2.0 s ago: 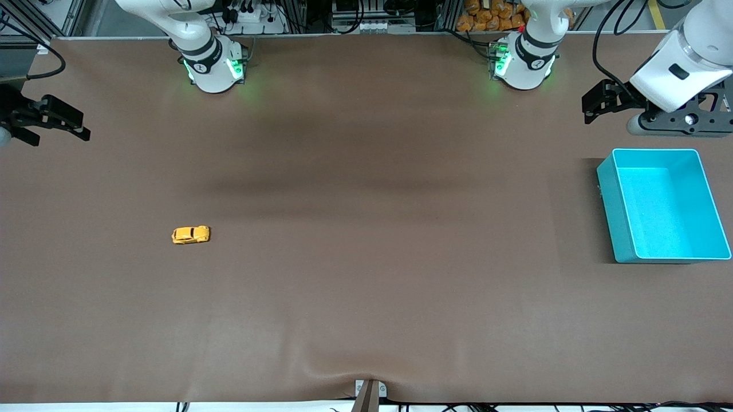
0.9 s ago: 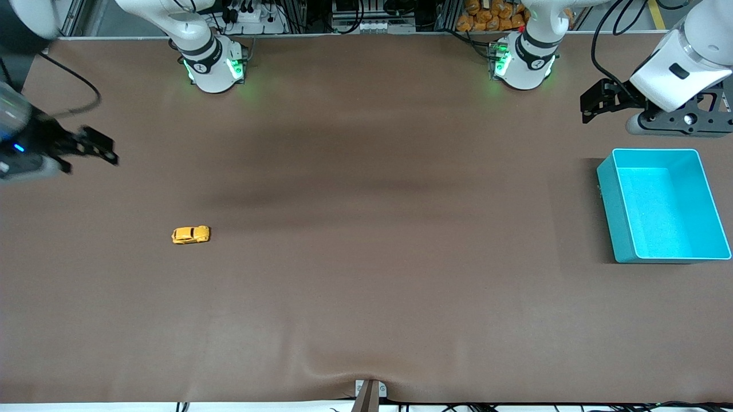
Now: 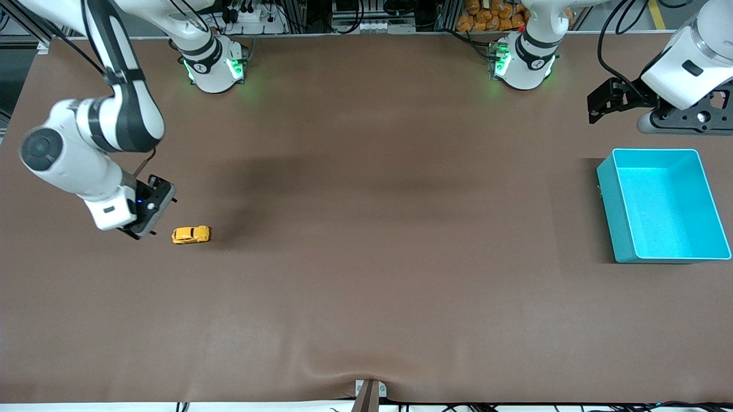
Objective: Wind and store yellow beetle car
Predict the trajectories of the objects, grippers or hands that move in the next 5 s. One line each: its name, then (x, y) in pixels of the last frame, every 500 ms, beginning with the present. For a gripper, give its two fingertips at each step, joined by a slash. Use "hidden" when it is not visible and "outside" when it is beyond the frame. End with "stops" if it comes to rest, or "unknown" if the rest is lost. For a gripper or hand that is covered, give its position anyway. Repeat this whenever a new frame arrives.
yellow beetle toy car: (191, 235) (191, 235) (191, 235) (191, 235) (191, 235) (191, 237) (192, 237) (190, 237) (182, 238) (175, 239) (168, 239)
robot's right gripper: (153, 231)/(172, 201) (178, 240)/(186, 209) (181, 246)/(185, 218) (182, 248)/(186, 224) (185, 245)/(188, 229) (186, 244)/(188, 231) (187, 244)/(189, 231) (184, 244)/(186, 231) (177, 245)/(180, 232) (167, 245)/(170, 232) (162, 245)/(165, 232)

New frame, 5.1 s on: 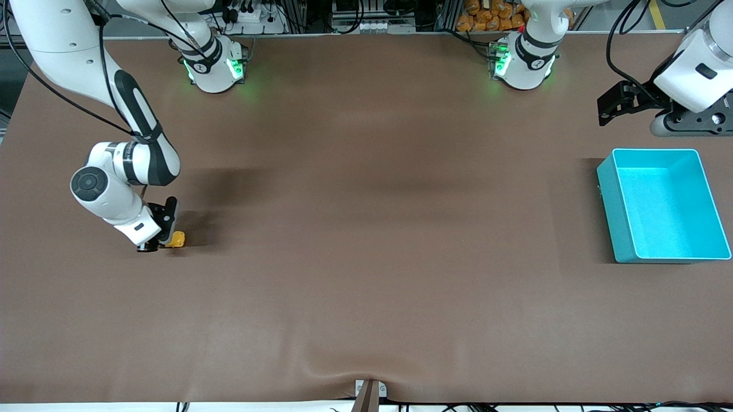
yellow beetle toy car: (166, 239) (159, 239) (153, 239) (145, 239) (141, 240) (140, 240) (140, 240) (140, 240) (129, 241) (125, 241) (122, 241)
robot's right gripper: (160, 245)/(164, 232) (152, 246)/(155, 233) (147, 246)/(150, 233) (138, 246)/(142, 233) (133, 246)/(137, 233) (133, 246)/(137, 233) (133, 246)/(136, 233) (132, 246)/(136, 233) (118, 247)/(122, 234) stops

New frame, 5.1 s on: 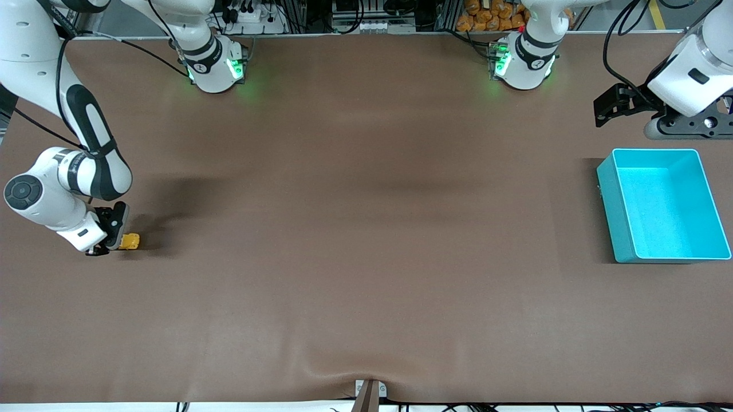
yellow beetle toy car: (121, 241) (118, 241) (120, 241) (151, 242) (275, 243) (458, 236) (553, 226) (586, 220) stops
robot's left gripper: (598, 125)/(649, 125) (598, 125)/(649, 125) (598, 125)/(649, 125) (598, 125)/(649, 125) (598, 125)/(649, 125) (598, 125)/(649, 125) (598, 125)/(648, 125) (592, 130)/(641, 127) (588, 178)/(629, 168) (587, 201)/(620, 187) (582, 225)/(603, 200)
robot's right gripper: (114, 247)/(117, 234) (110, 247)/(114, 234) (109, 248)/(113, 234) (102, 257)/(111, 229) (86, 262)/(97, 232) (85, 262)/(96, 231) (84, 262)/(95, 232) (69, 277)/(86, 245) (46, 289)/(78, 257) (42, 275)/(80, 247) (53, 245)/(96, 229)

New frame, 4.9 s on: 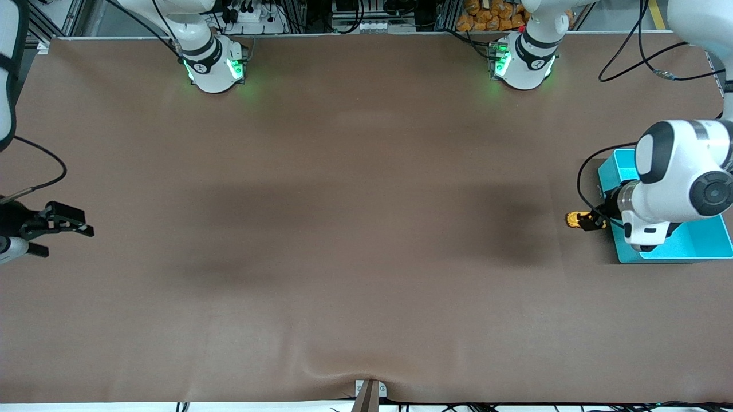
yellow beetle toy car: (586, 220) (586, 220) (586, 220) (586, 220) (586, 220) (586, 219) (585, 219) (584, 221) (587, 219) (620, 206) (666, 191)
robot's left gripper: (581, 220)/(605, 197) (579, 238)/(588, 209) (580, 241)/(586, 211) (584, 240)/(590, 211) (584, 237)/(590, 208) (588, 234)/(594, 206) (590, 228)/(593, 213) (591, 230)/(593, 217) (594, 230)/(598, 216) (628, 219)/(636, 205) (671, 205)/(682, 193)
robot's right gripper: (50, 252)/(91, 233) (48, 234)/(95, 225) (52, 208)/(98, 201) (66, 177)/(110, 173) (62, 170)/(107, 166) (50, 148)/(98, 144) (48, 138)/(96, 134) (47, 137)/(94, 133) (49, 138)/(96, 133) (51, 139)/(97, 135) (54, 142)/(100, 138)

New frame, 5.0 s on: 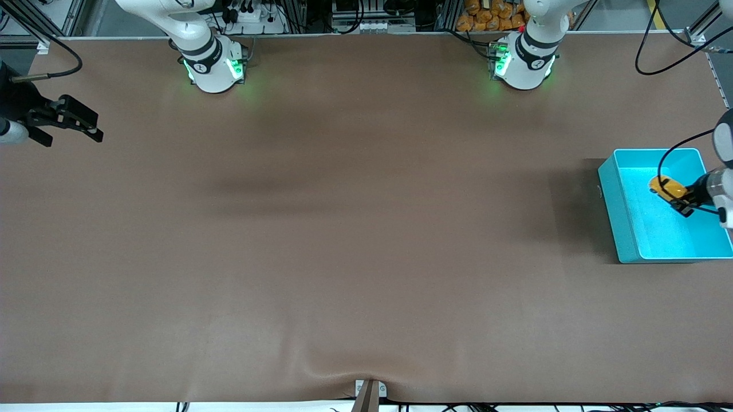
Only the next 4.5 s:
yellow beetle toy car: (670, 190) (682, 192) (664, 201) (655, 205) stops
robot's left gripper: (674, 205)/(685, 193) (678, 204)/(692, 197) (657, 211)/(671, 206) (652, 214)/(666, 210) (648, 218)/(679, 209) (672, 227)/(710, 218) (666, 199)/(715, 191) (637, 171)/(688, 169) (612, 134)/(663, 135) (598, 128)/(649, 132)

